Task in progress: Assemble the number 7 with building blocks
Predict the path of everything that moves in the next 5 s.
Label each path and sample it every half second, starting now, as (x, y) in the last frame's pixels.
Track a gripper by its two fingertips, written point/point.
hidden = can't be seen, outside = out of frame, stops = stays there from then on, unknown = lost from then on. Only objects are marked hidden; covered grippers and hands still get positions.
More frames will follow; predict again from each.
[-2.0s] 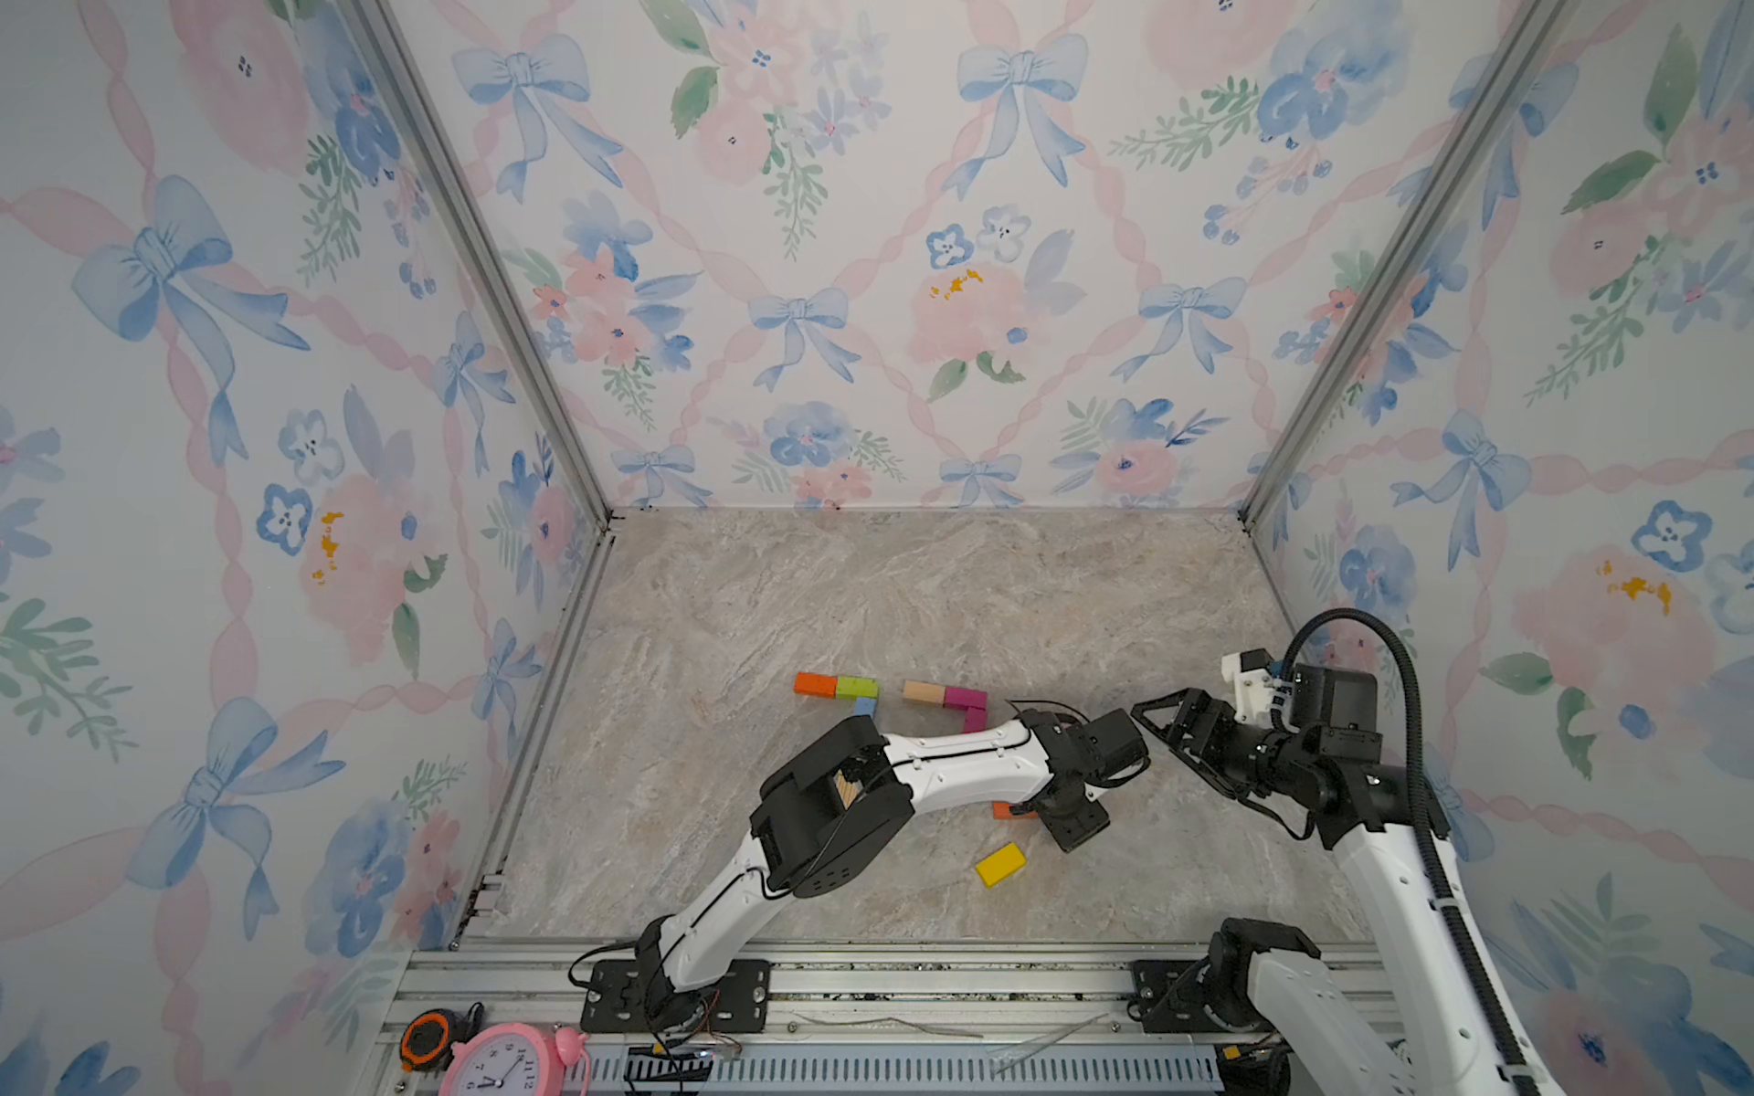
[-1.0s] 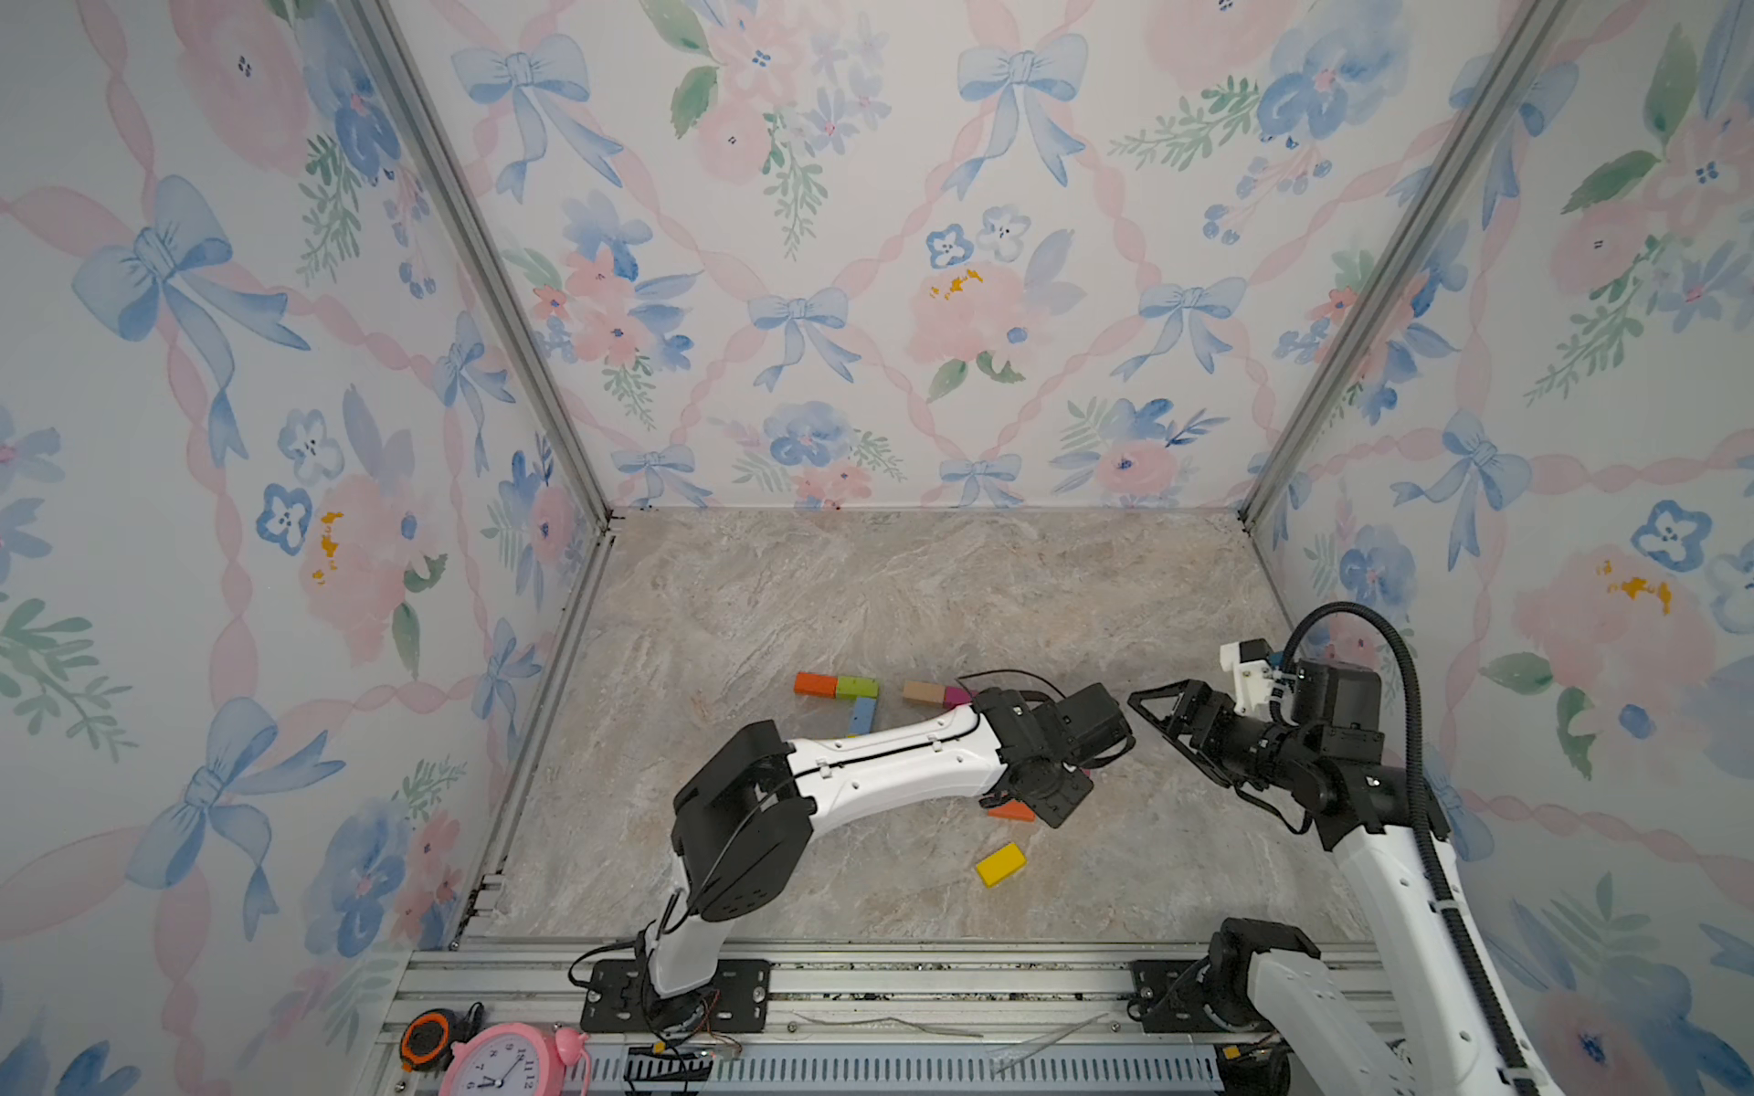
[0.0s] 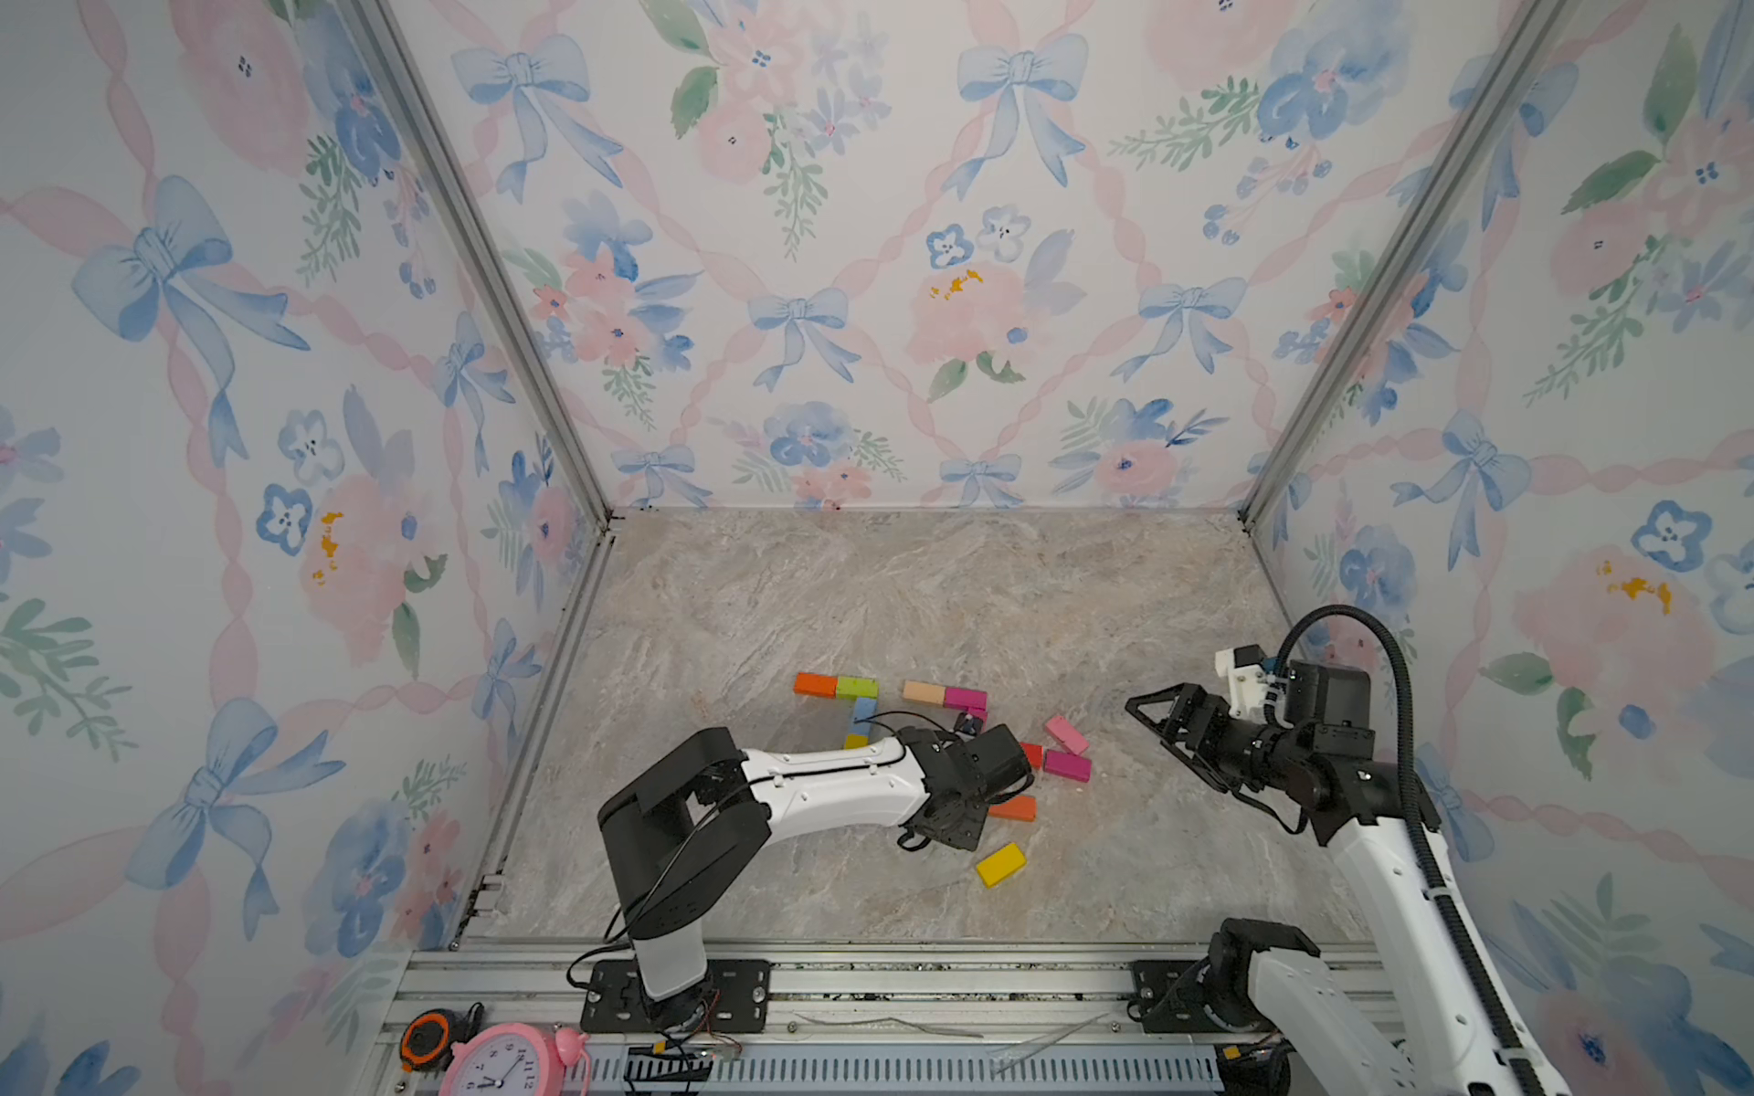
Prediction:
robot's left gripper: (936, 816)/(956, 824) (939, 818)/(958, 824) (945, 816)/(964, 822) (948, 813)/(967, 819) (947, 812)/(968, 819) (945, 809)/(977, 818) (943, 808)/(980, 818) (926, 784)/(977, 796) (812, 728)/(864, 725) (792, 741)/(843, 740) (788, 744)/(839, 744)
robot's right gripper: (1129, 706)/(1160, 735) (1129, 706)/(1162, 735) (1129, 706)/(1162, 735) (1129, 706)/(1162, 735) (1129, 708)/(1163, 736) (1129, 707)/(1163, 736) (1129, 709)/(1162, 738) (1102, 722)/(1136, 747) (996, 782)/(1037, 799) (952, 797)/(994, 814) (936, 798)/(977, 816)

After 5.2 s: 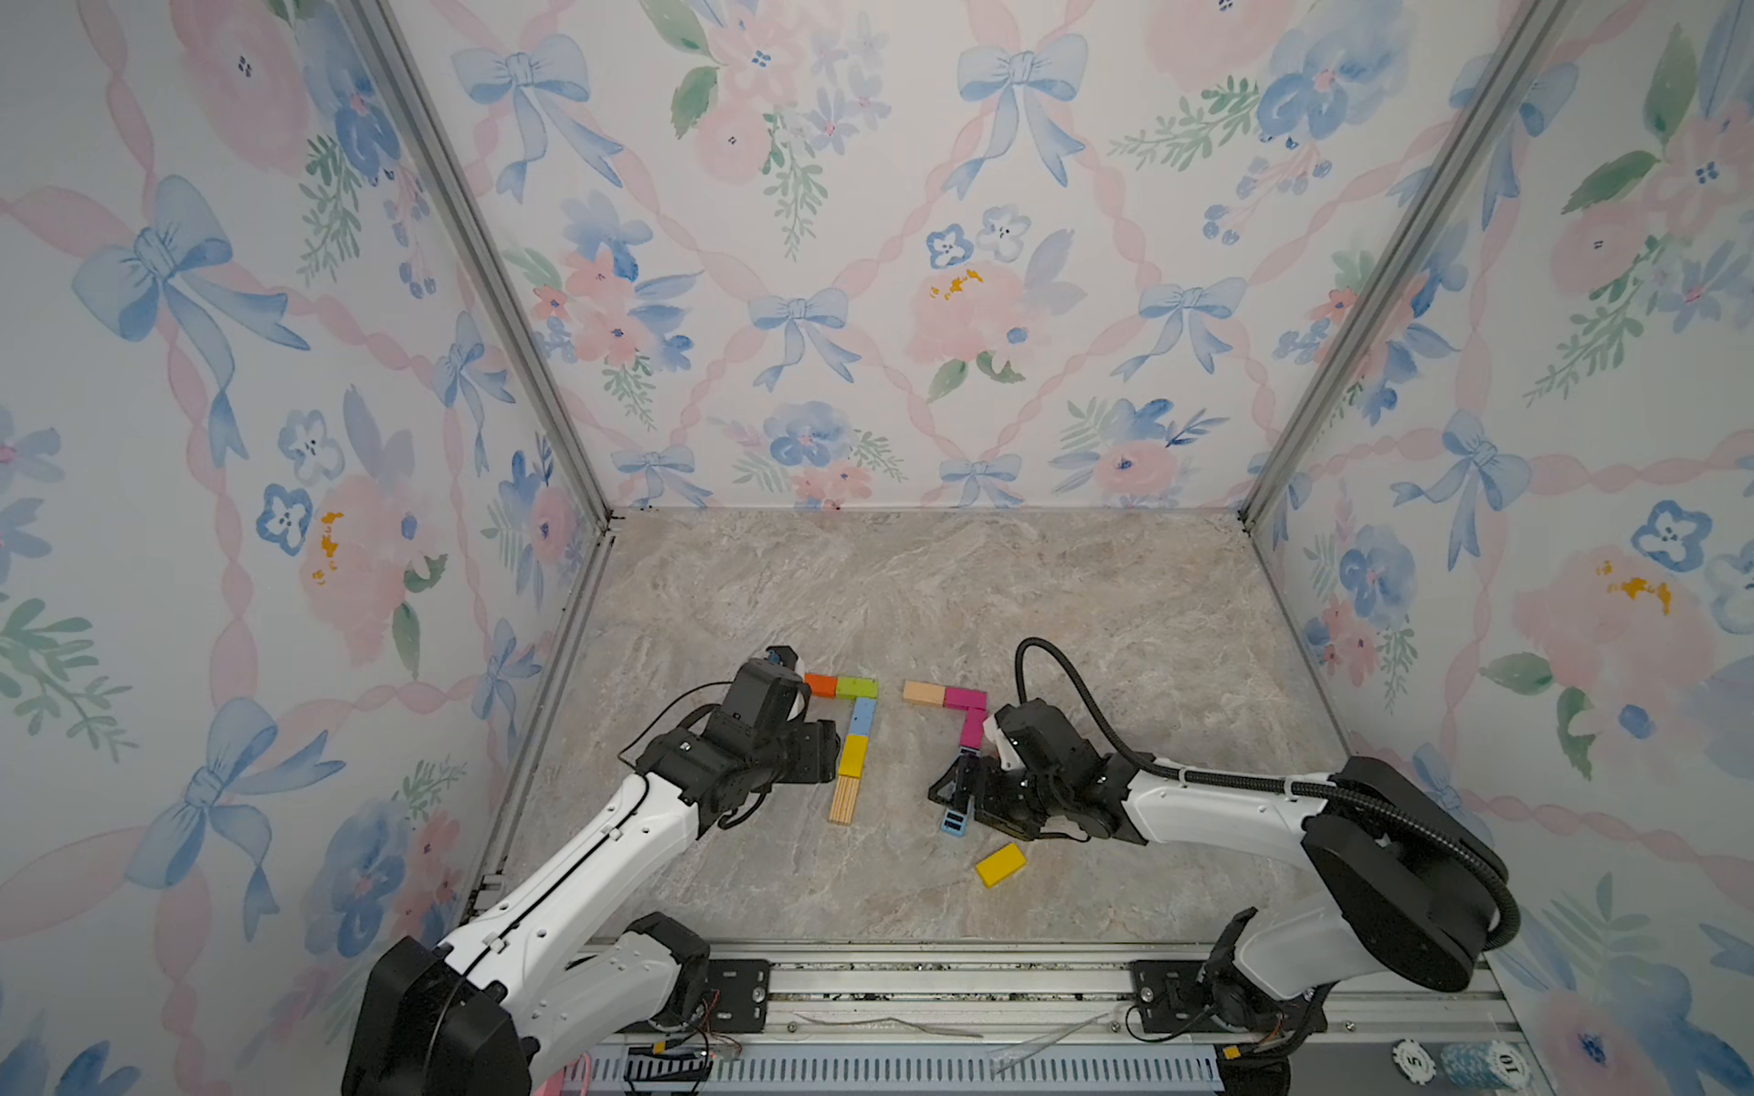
robot's left gripper: (788, 744)/(838, 744) (788, 745)/(839, 745) (788, 745)/(839, 745) (792, 745)/(842, 746) (803, 710)/(854, 714) (780, 714)/(831, 718) (771, 693)/(823, 700) stops
robot's right gripper: (931, 793)/(971, 812) (929, 792)/(968, 810) (926, 791)/(966, 809) (1036, 680)/(1076, 700) (1057, 726)/(1106, 729) (1048, 734)/(1088, 727) (1059, 743)/(1092, 735) (1063, 736)/(1081, 730) (1037, 716)/(1049, 699) stops

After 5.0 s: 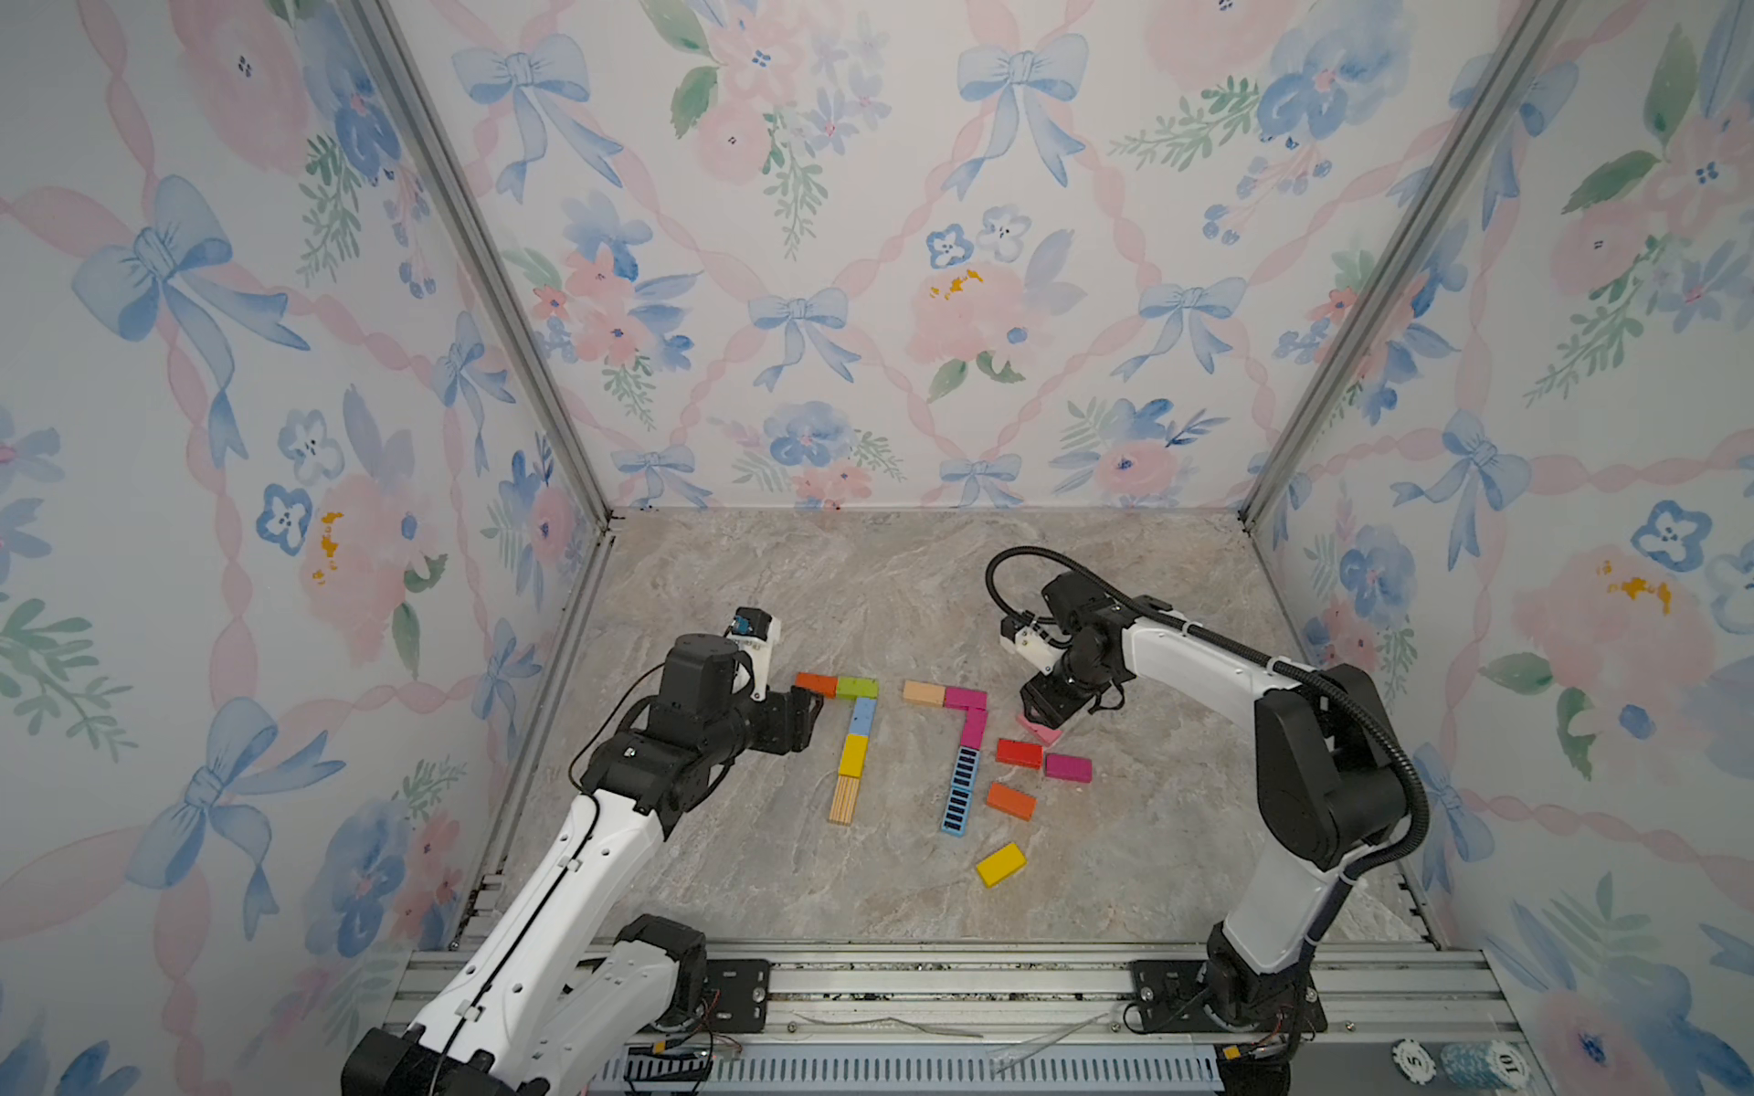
red block: (1020, 751) (1020, 751) (1020, 751) (1020, 751) (1020, 751) (1020, 751) (1020, 751) (1020, 751) (1022, 751) (1022, 748) (1063, 701)
robot's right gripper: (1027, 712)/(1052, 689) (1030, 723)/(1046, 709) (1033, 727)/(1041, 713) (1023, 716)/(1026, 702) (1022, 726)/(1031, 673) (1057, 622)/(1112, 583) (1021, 765)/(1049, 709) (1016, 762)/(1030, 719) (1008, 753)/(1016, 723) (1011, 748)/(1015, 734) (1057, 701)/(1063, 685)

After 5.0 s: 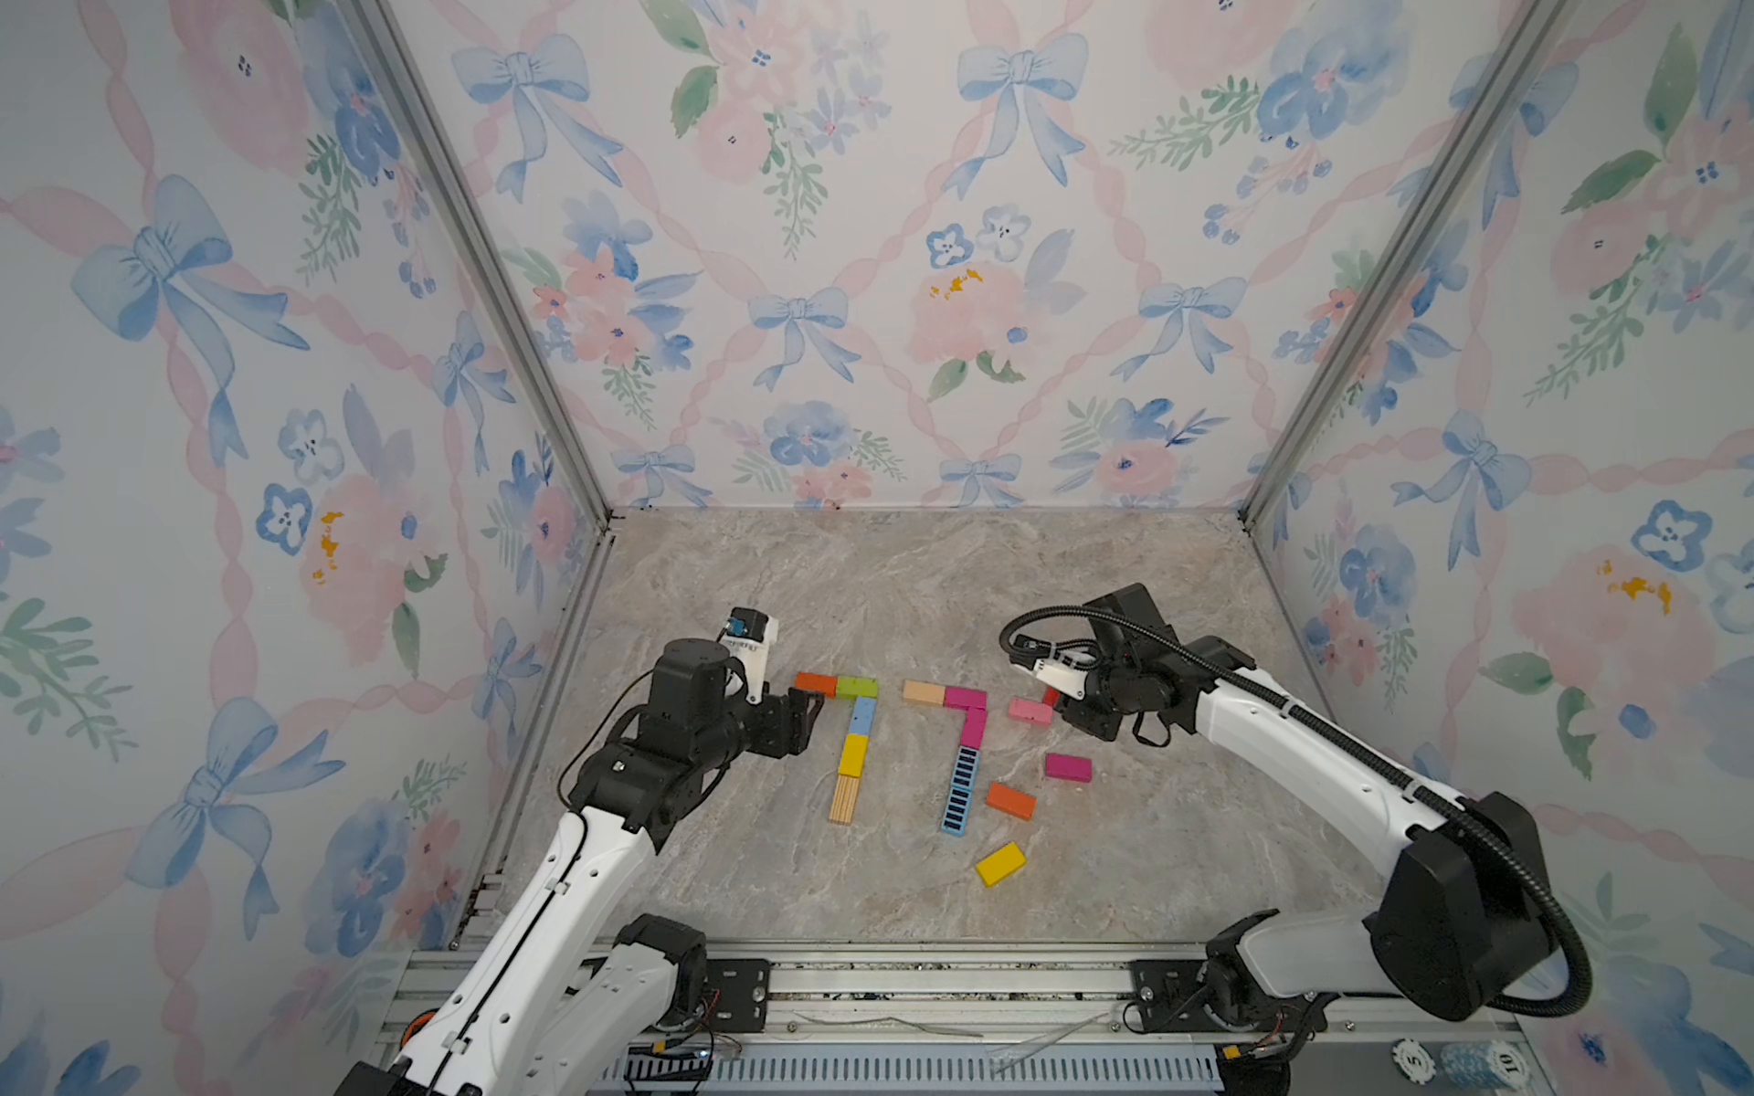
robot's right gripper: (1057, 701)/(1063, 685) (1074, 724)/(1080, 709) (1061, 730)/(1065, 715) (1060, 723)/(1064, 709) (1058, 719)/(1061, 704) (1057, 725)/(1067, 682) (1076, 644)/(1119, 604) (1053, 710)/(1097, 702) (1047, 772)/(1110, 779) (1033, 757)/(1099, 762) (1039, 755)/(1082, 759)

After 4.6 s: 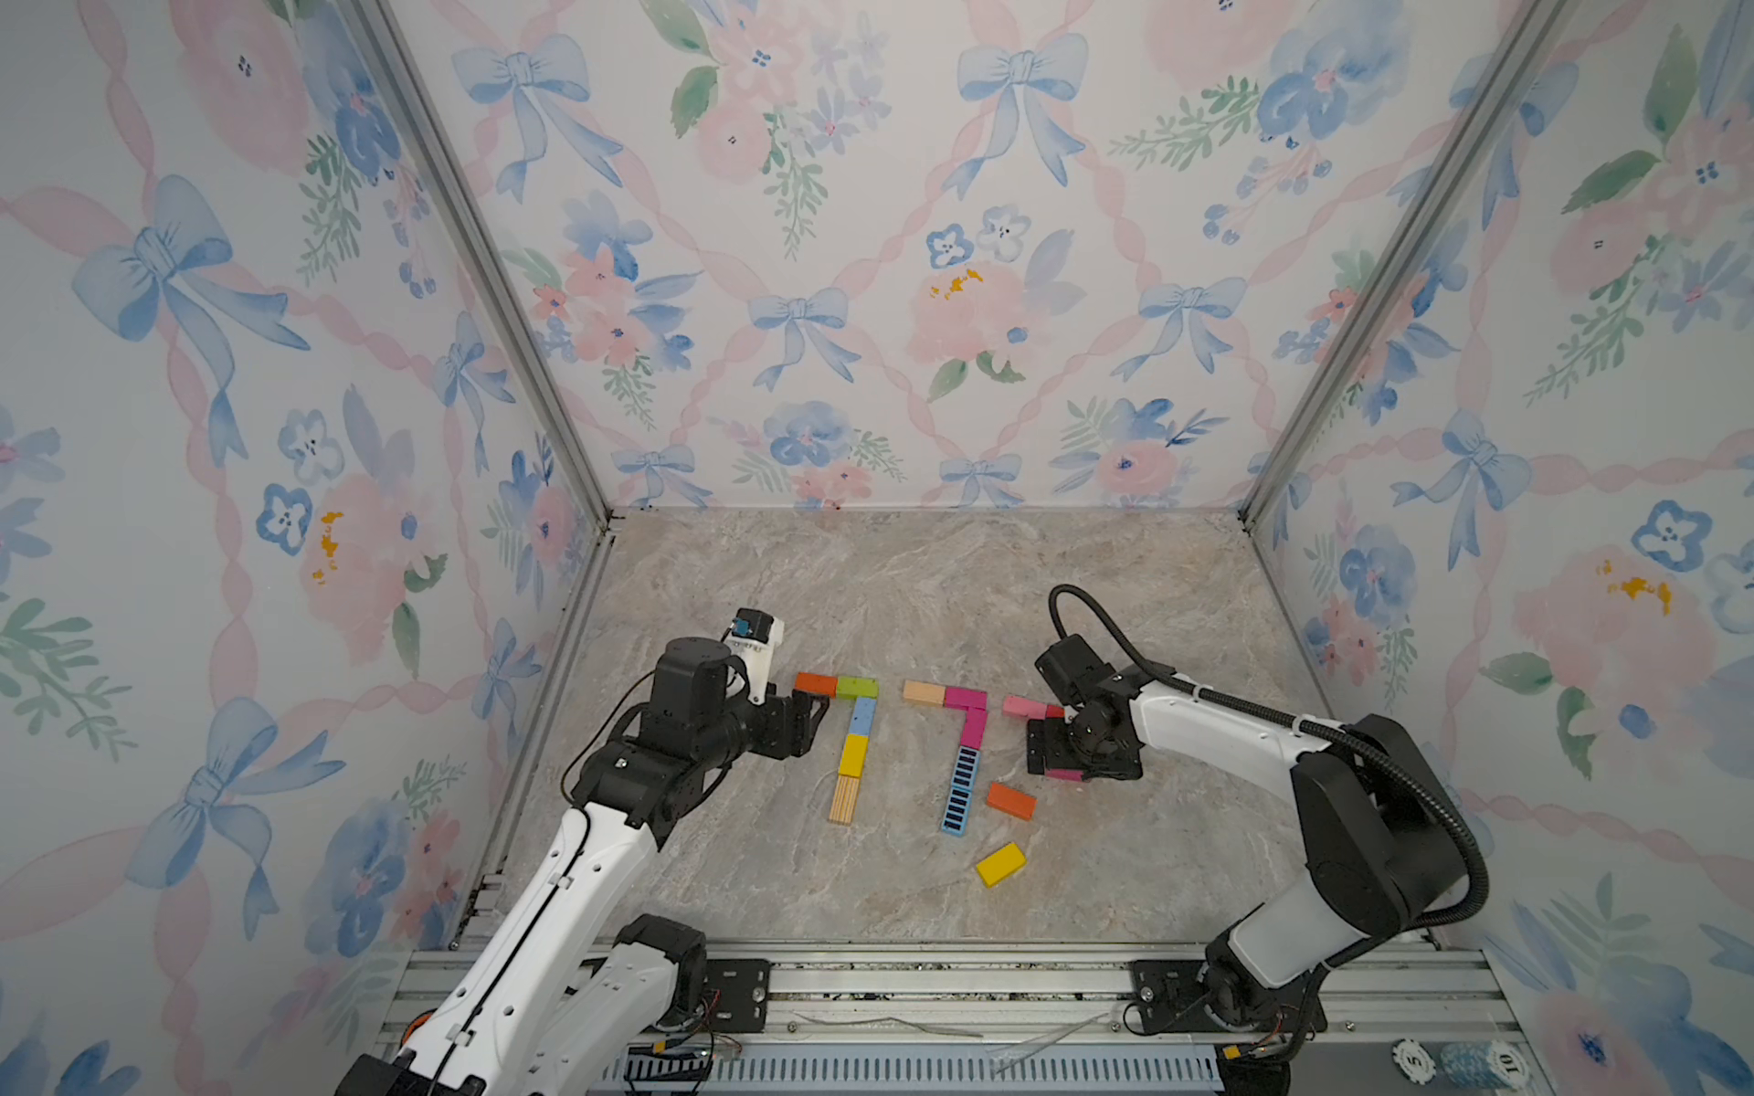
robot's left gripper: (777, 691)/(827, 701) (777, 691)/(827, 701) (778, 691)/(828, 702) (778, 691)/(828, 702) (833, 706)/(882, 729) (1016, 753)/(1056, 787) (1049, 769)/(1082, 795) (1053, 783)/(1084, 808) (1056, 788)/(1073, 799) (1058, 770)/(1077, 777) (1062, 769)/(1082, 774)
robot's right gripper: (1033, 758)/(1097, 762) (1040, 754)/(1081, 758) (1047, 756)/(1086, 750) (1043, 798)/(1073, 764) (1087, 680)/(1154, 671) (1180, 670)/(1220, 709) (1164, 671)/(1201, 708) stops

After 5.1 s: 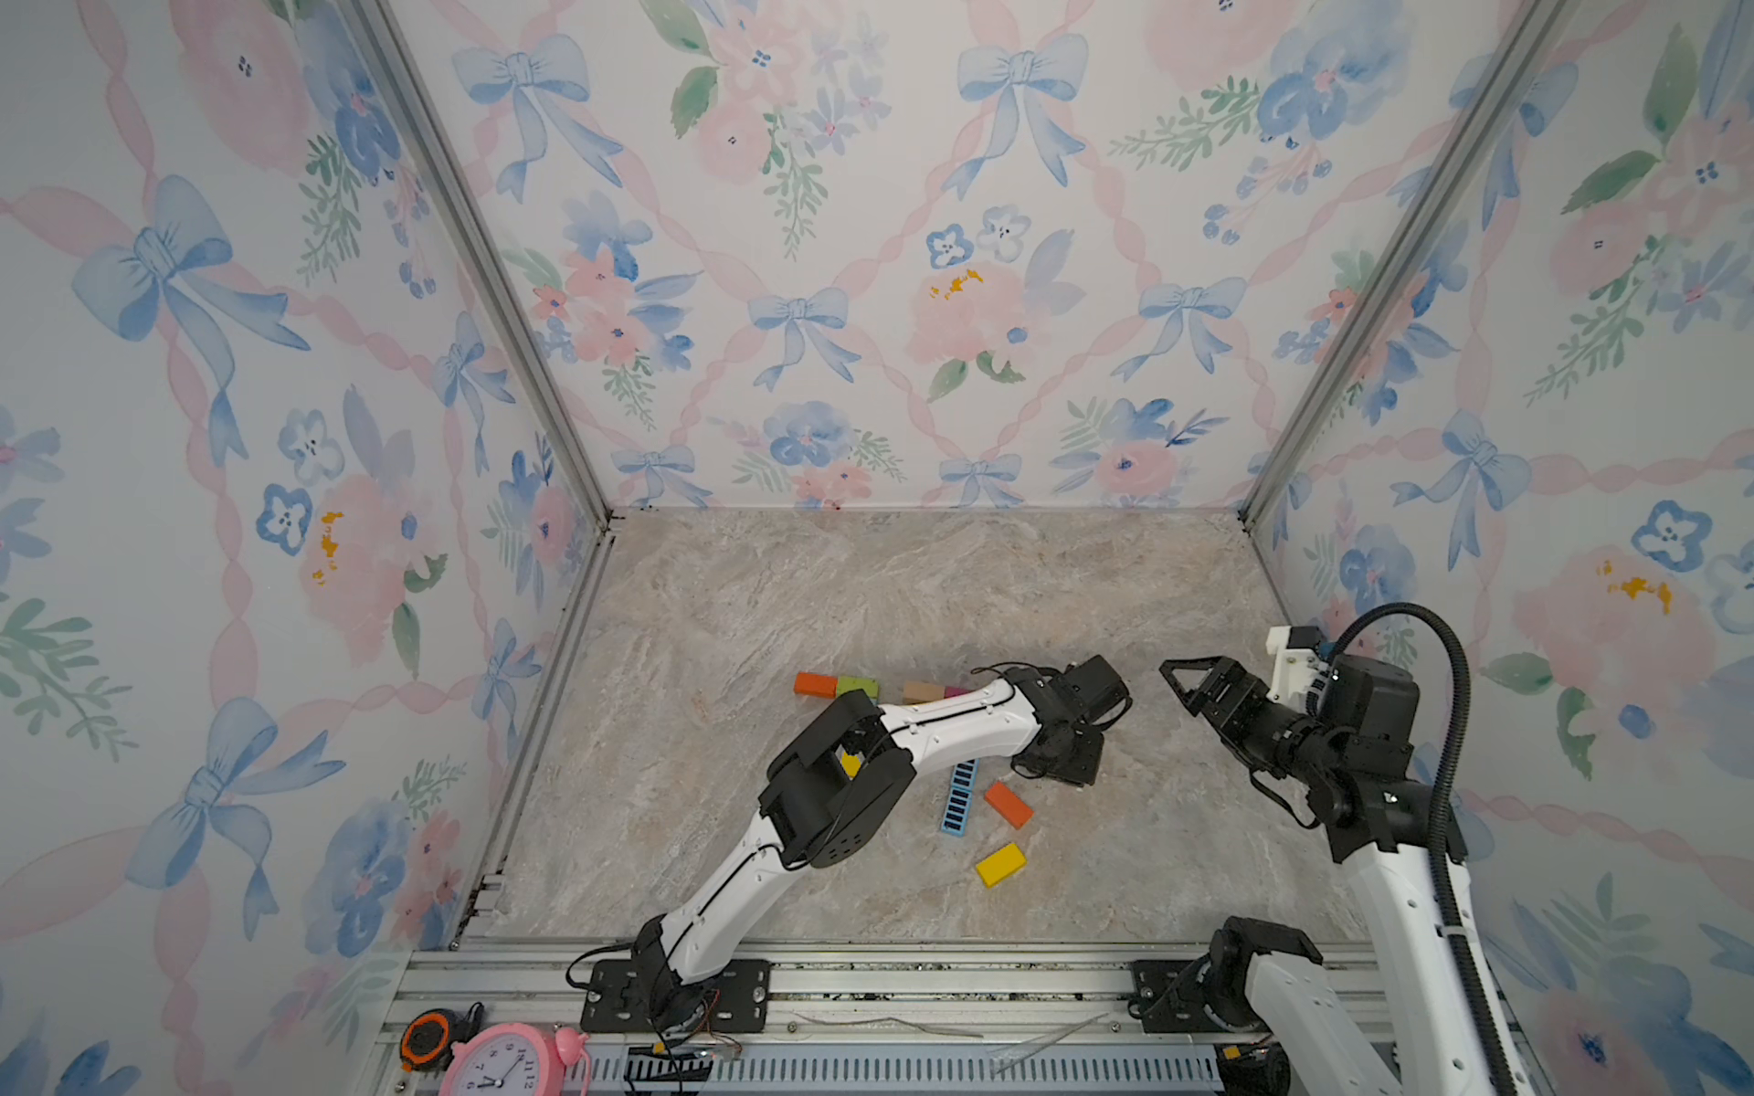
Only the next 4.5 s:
robot's left gripper: (1062, 769)/(1082, 774) (1062, 767)/(1081, 771) (1063, 763)/(1083, 768) (1057, 759)/(1092, 767) (1050, 757)/(1088, 767) (992, 732)/(1033, 742) (769, 662)/(808, 655) (754, 693)/(789, 688) stops
robot's right gripper: (1163, 669)/(1201, 703) (1162, 669)/(1199, 703) (1162, 669)/(1199, 703) (1162, 670)/(1200, 702) (1161, 670)/(1199, 702) (1135, 663)/(1170, 690) (1005, 761)/(1057, 759) (991, 805)/(1036, 789) (994, 801)/(1028, 787) (1001, 796)/(1021, 790)

